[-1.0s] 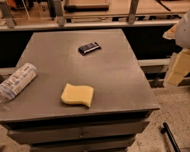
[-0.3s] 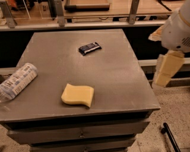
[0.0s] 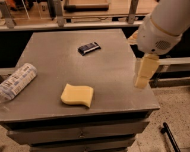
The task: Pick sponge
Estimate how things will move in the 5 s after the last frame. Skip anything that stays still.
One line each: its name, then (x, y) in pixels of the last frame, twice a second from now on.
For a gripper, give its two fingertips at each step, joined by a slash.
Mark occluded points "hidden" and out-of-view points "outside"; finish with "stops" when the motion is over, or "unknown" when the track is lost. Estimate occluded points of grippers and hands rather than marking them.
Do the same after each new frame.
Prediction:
yellow sponge: (78, 95) (78, 95) (78, 95) (78, 95) (78, 95) (78, 95) (78, 93) (78, 92) (79, 91) (79, 89) (78, 82)
robot gripper: (139, 90)/(127, 41) (113, 103)/(101, 53) (92, 121)/(83, 69) (90, 119)/(82, 68) (84, 114)/(78, 67) (80, 109)/(76, 69) (79, 105)/(77, 74) (79, 101)/(78, 79) (78, 95)/(79, 83) (79, 93)/(79, 81) (80, 87)/(81, 74)

